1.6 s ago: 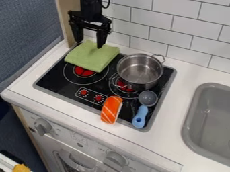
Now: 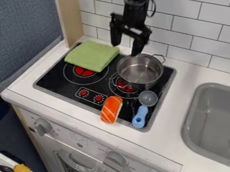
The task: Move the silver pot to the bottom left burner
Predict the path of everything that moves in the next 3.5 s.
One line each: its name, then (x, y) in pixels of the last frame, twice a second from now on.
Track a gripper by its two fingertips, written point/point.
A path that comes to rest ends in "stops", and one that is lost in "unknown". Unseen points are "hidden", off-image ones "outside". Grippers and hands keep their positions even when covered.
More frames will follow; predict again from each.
silver pot: (139, 72) (139, 72) (144, 69) (137, 66) (84, 65) (61, 70) (58, 77) (56, 80)
black robot gripper: (115, 46)/(134, 56) (117, 58)/(134, 68) (122, 61)/(132, 67) (116, 62)/(121, 64) (65, 64)/(70, 65) (41, 67)/(46, 69) (38, 74)/(42, 76) (36, 78)/(41, 80)

